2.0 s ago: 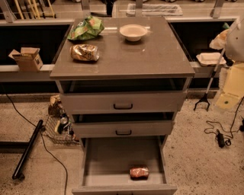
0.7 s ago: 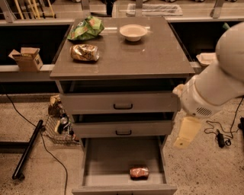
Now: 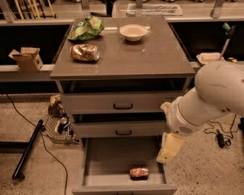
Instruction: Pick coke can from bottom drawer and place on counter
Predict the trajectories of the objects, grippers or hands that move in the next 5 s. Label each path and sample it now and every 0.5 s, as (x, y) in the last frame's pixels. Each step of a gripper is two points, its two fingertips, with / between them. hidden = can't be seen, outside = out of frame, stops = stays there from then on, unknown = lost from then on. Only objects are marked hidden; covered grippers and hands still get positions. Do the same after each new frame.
robot gripper with yellow fingers: (160, 161)/(161, 107) (158, 168)/(156, 118) (155, 172)/(151, 126) (152, 174)/(147, 131) (144, 174)/(142, 134) (140, 177)/(139, 140) (139, 178)/(138, 142) (139, 178)/(138, 145) (139, 179)/(138, 147) (139, 180)/(138, 150) (139, 181)/(138, 154)

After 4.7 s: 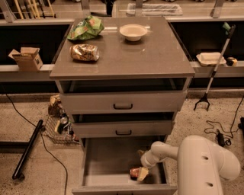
red coke can: (139, 172) (139, 172) (139, 169) (143, 165) (146, 157) (149, 149) (149, 148) (155, 141) (160, 128) (162, 123) (170, 109)
robot gripper with yellow fingers: (139, 181)/(138, 152) (139, 181)/(138, 155) (138, 176)/(139, 161) (141, 172)/(142, 158) (145, 165)/(146, 149) (149, 157)/(149, 141) (149, 156)/(150, 139) (155, 150)/(154, 132) (161, 138)/(160, 118) (164, 133)/(162, 114) (173, 120)/(169, 99)

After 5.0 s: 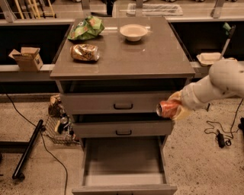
red coke can: (170, 109) (178, 91) (180, 78) (180, 69) (173, 60) (162, 51) (156, 48) (151, 49) (149, 47) (146, 47) (142, 48)
robot gripper with yellow fingers: (173, 120)/(169, 99) (182, 102)/(176, 80) (185, 90)/(178, 68) (184, 81)/(178, 58) (176, 72)/(171, 49) (164, 62)/(161, 40) (156, 59)/(154, 38) (150, 59)/(150, 39) (148, 58)/(148, 38) (148, 59)/(148, 36) (151, 66)/(149, 31)

